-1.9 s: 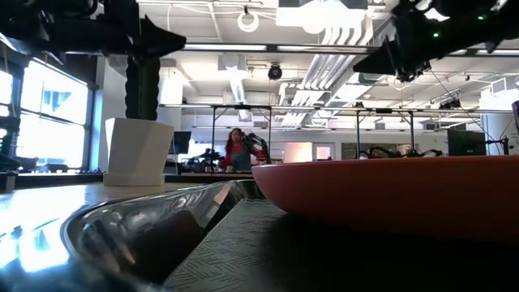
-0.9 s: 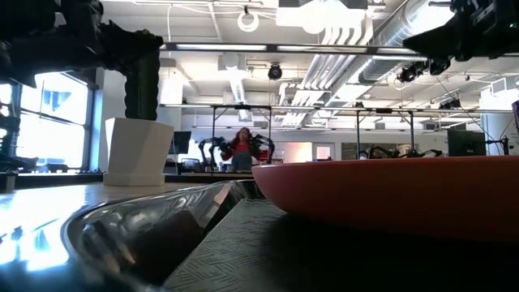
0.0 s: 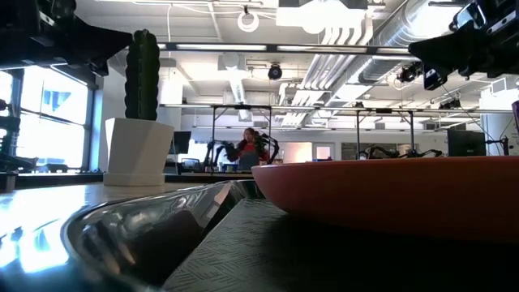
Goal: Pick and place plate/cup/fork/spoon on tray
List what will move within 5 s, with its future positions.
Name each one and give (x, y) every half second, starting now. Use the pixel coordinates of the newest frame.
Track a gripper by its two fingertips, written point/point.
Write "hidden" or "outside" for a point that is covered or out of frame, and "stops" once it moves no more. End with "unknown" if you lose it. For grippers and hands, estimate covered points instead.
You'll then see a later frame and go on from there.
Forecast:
robot's left gripper: (135, 40)/(135, 40) (138, 55)/(138, 55) (141, 76)/(141, 76) stops
robot's right gripper: (413, 46)/(413, 46) (427, 53)/(427, 53) (420, 76)/(420, 76) (416, 84)/(416, 84) (425, 58)/(425, 58) (415, 72)/(415, 72) stops

